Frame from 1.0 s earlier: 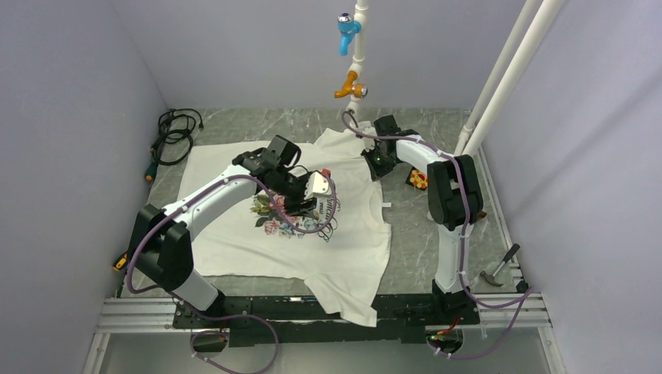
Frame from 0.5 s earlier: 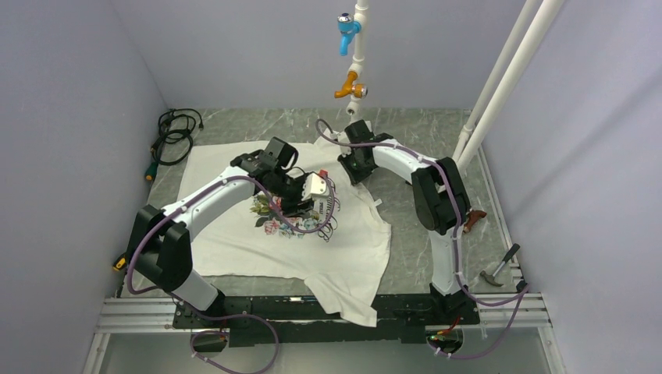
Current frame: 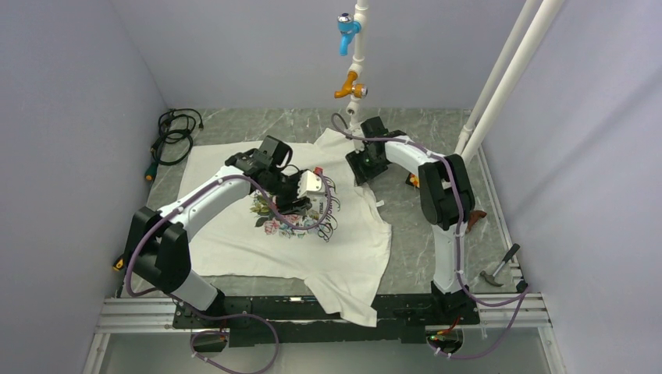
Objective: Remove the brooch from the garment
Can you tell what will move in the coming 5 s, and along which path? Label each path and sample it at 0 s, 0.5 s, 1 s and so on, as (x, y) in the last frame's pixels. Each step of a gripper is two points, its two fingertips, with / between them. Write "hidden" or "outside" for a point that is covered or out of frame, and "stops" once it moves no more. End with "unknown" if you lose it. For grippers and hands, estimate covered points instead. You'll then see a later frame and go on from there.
robot's left gripper: (305, 198)/(304, 213) (298, 198)/(297, 213) (287, 194)/(287, 207) (282, 196)/(283, 210) (259, 205)/(261, 218) (253, 207)/(256, 220) (250, 218)/(252, 231) (309, 203)/(307, 218) (394, 221)/(390, 236) (394, 221)/(392, 236) (393, 245)/(393, 245)
robot's right gripper: (359, 185)/(371, 178) (377, 179)/(387, 173) (375, 178)/(375, 178) (363, 179)/(365, 178) (387, 176)/(389, 174) (371, 164)/(380, 161) (376, 166)/(376, 166) stops

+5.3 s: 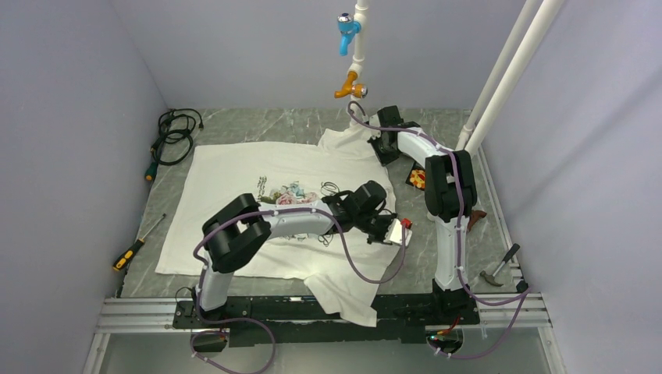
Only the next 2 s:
robot's left gripper: (401, 244)/(401, 244) (387, 225)/(380, 248) (271, 186)/(281, 211) (204, 224)/(223, 244) (189, 241)/(206, 263)
robot's right gripper: (384, 164)/(384, 164) (380, 165)/(393, 159) (364, 178)/(385, 164) (353, 227)/(368, 206) (362, 246)/(376, 224)

